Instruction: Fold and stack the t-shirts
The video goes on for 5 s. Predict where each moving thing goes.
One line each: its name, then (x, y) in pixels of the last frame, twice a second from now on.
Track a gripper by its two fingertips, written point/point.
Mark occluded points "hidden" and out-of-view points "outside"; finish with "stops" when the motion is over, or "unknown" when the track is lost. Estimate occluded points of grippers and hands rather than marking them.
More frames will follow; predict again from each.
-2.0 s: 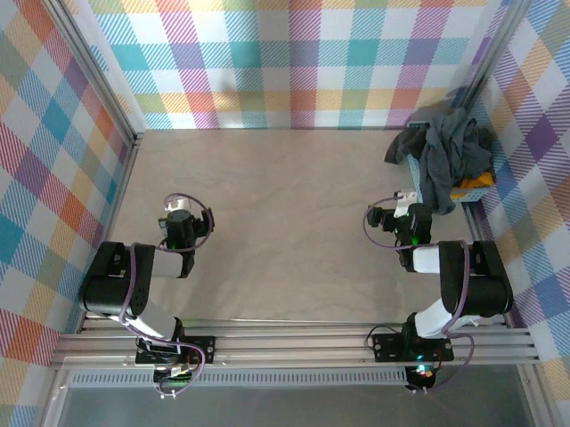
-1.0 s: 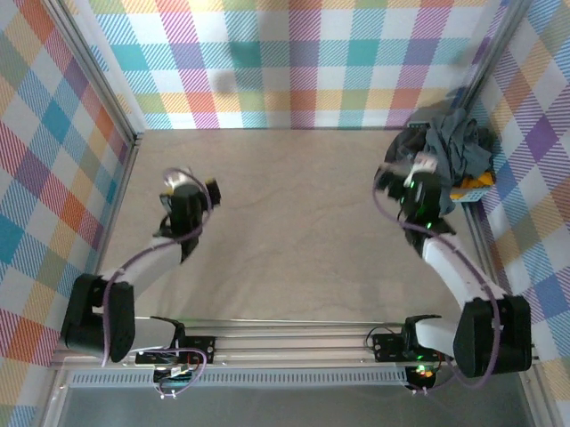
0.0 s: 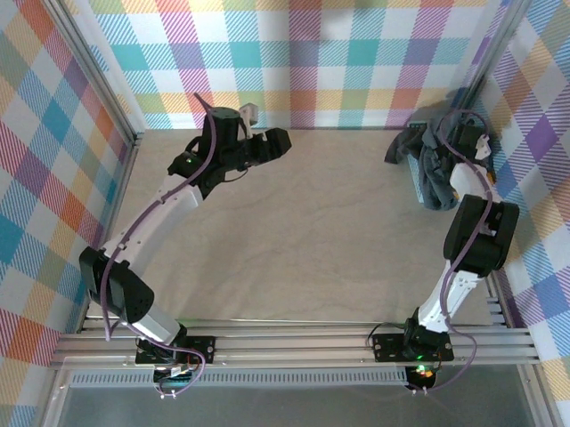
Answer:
blue-gray t-shirt: (449, 157) (430, 135) (351, 163) (255, 211) (255, 211) (255, 209) (261, 213) (269, 216) (275, 218) (281, 220) (287, 222)
robot's left gripper: (269, 147)/(288, 140) (264, 157)/(283, 150) (224, 164)/(250, 153) (223, 199)/(246, 191) (206, 235)/(224, 225) (220, 241)/(234, 233) (259, 232)/(277, 228) (275, 223)/(275, 223) (294, 202)/(294, 202) (291, 214)/(291, 214) (230, 237)/(231, 238)
robot's right gripper: (447, 157)/(447, 157) (446, 98)/(447, 99) (297, 125)/(314, 127) (325, 171)/(338, 177) (305, 208)/(313, 214) (329, 199)/(329, 200) (350, 204)/(351, 205) (364, 200)/(364, 200) (384, 182)/(385, 182) (390, 192)/(390, 192) (395, 205)/(396, 205)

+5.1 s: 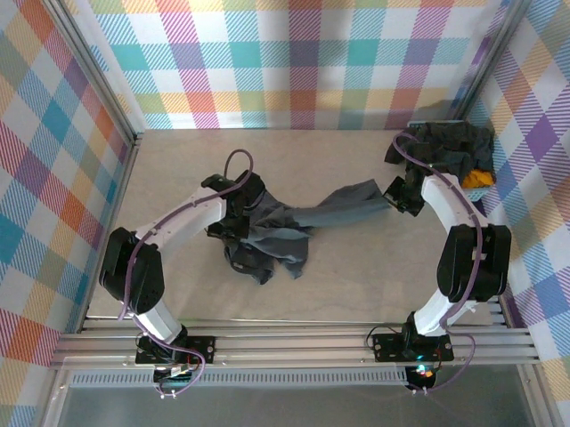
blue-gray t-shirt: (288, 222) (270, 214) (274, 214) (274, 214) (270, 212) (266, 209) (271, 210) (283, 214) (290, 216) stops
robot's left gripper: (226, 236)/(227, 236) (188, 206)/(200, 208) (258, 219)/(270, 214) (269, 227)/(280, 221) (272, 229)/(275, 227) (246, 212)/(247, 212) (178, 214)/(179, 214) (175, 215)/(175, 214) (186, 213)/(186, 213) (191, 214)/(192, 214) (192, 214)/(192, 214)
robot's right gripper: (395, 205)/(395, 205) (376, 206)/(377, 207) (371, 206)/(372, 206) (374, 205)/(374, 205) (373, 206)/(373, 206) (374, 203)/(374, 204) (381, 187)/(381, 187) (373, 172)/(376, 177) (375, 206)/(383, 216) (373, 242)/(377, 250) (372, 237)/(375, 241)

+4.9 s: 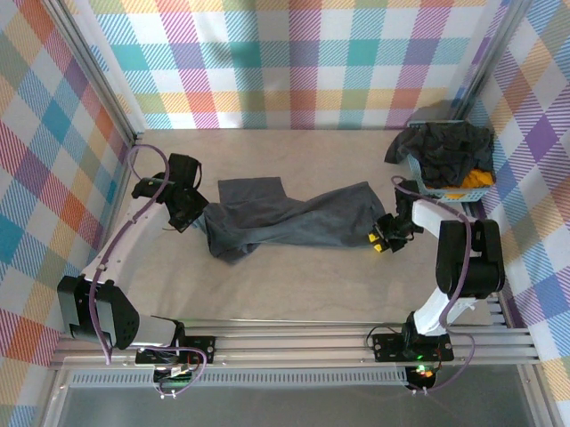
blue-gray t-shirt: (290, 216) (290, 216) (290, 216) (290, 216) (288, 215) (287, 215) (286, 211) (287, 199) (288, 186) (283, 162) (270, 125)
robot's left gripper: (192, 214)/(192, 214) (192, 214)/(193, 214) (193, 214)/(193, 213) (193, 213)/(193, 213) (194, 212)/(194, 212) (195, 212)/(195, 212) (199, 166)/(199, 165) (147, 109)/(148, 108) (139, 47)/(139, 47) (162, 52)/(162, 52) (120, 70)/(120, 69)
robot's right gripper: (373, 241)/(376, 246) (371, 236)/(374, 241) (370, 232)/(374, 239) (371, 234)/(374, 240) (371, 241)/(373, 245) (374, 231)/(374, 231) (377, 162)/(377, 163) (414, 97)/(415, 98) (404, 72)/(404, 72) (392, 40)/(392, 41) (427, 70)/(427, 71)

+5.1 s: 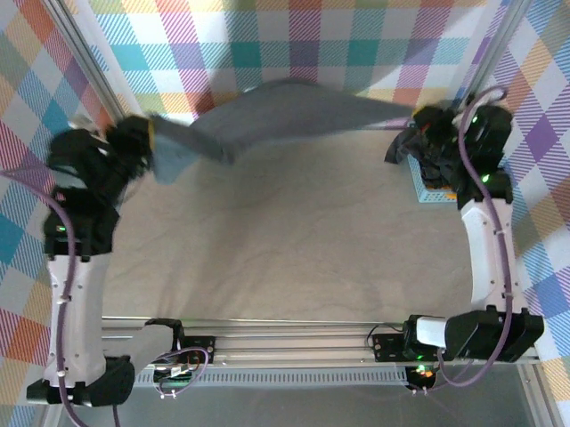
blue-gray t-shirt: (268, 120) (263, 143) (259, 167) (255, 187) (264, 194) (284, 201) (285, 202) (276, 206) (257, 215) (274, 211) (274, 211)
robot's left gripper: (151, 124)/(150, 118) (197, 212)/(201, 201) (198, 218)/(198, 216) (210, 262)/(210, 261) (244, 277)/(245, 275) (274, 244)/(278, 237) (222, 217)/(224, 211) (189, 228)/(190, 224) (182, 226)/(183, 222) (198, 212)/(202, 204) (203, 307)/(211, 298)
robot's right gripper: (415, 111)/(415, 113) (371, 196)/(380, 206) (332, 194)/(340, 200) (339, 213)/(347, 218) (355, 226)/(363, 231) (378, 227)/(388, 234) (360, 207)/(371, 214) (337, 213)/(349, 219) (337, 216)/(348, 221) (357, 203)/(369, 210) (353, 219)/(365, 228)

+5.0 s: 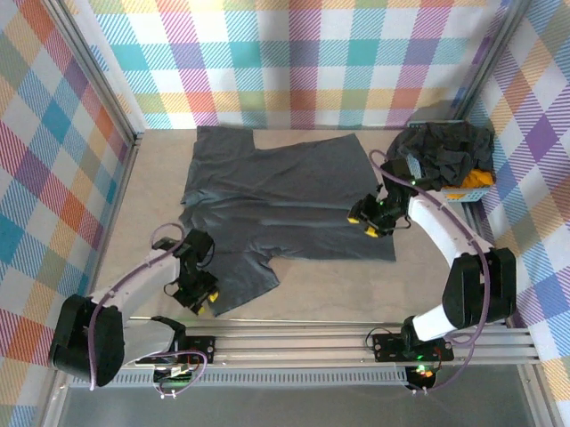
blue-gray t-shirt: (274, 211) (274, 211) (274, 212) (274, 212) (274, 216) (277, 217) (279, 207) (281, 199) (281, 195) stops
robot's left gripper: (202, 308)/(211, 299) (213, 314)/(221, 305) (213, 308)/(213, 308) (215, 312)/(216, 311) (215, 322)/(216, 322) (213, 305)/(214, 305) (221, 242)/(221, 242) (209, 201)/(209, 201) (205, 193)/(205, 193) (200, 192)/(200, 192) (199, 193)/(200, 192)
robot's right gripper: (353, 220)/(365, 229) (354, 241)/(367, 250) (386, 250)/(396, 262) (388, 256)/(395, 265) (392, 261)/(392, 261) (397, 267)/(397, 267) (393, 245)/(393, 246) (389, 222)/(389, 222) (385, 215)/(386, 215) (384, 210)/(384, 210) (382, 204)/(383, 205)

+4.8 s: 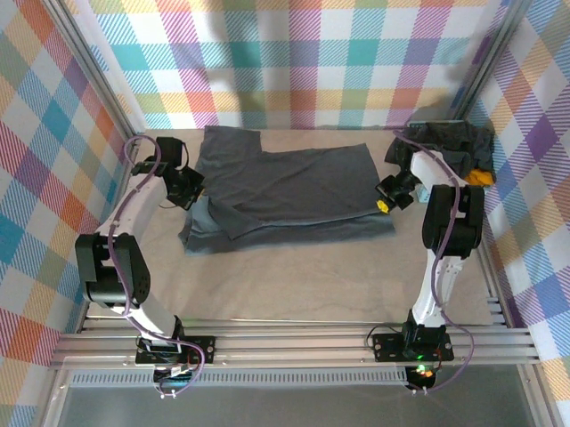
blue-gray t-shirt: (281, 194) (281, 194) (281, 194) (280, 202) (278, 215) (278, 218) (278, 218) (278, 218) (278, 218) (278, 218) (276, 225)
robot's left gripper: (199, 193)/(199, 193) (198, 192)/(204, 182) (202, 242)/(203, 240) (200, 248)/(200, 247) (191, 268)/(195, 263) (223, 262)/(230, 249) (227, 261)/(230, 254) (238, 231)/(239, 231) (256, 216)/(257, 216) (246, 218)/(260, 215) (218, 250)/(220, 248)
robot's right gripper: (383, 209)/(383, 209) (377, 199)/(387, 208) (379, 219)/(382, 222) (377, 231)/(378, 231) (375, 253)/(383, 259) (323, 208)/(334, 217) (317, 207)/(328, 216) (318, 207)/(327, 216) (318, 208)/(328, 217) (323, 216)/(332, 223) (347, 250)/(353, 255)

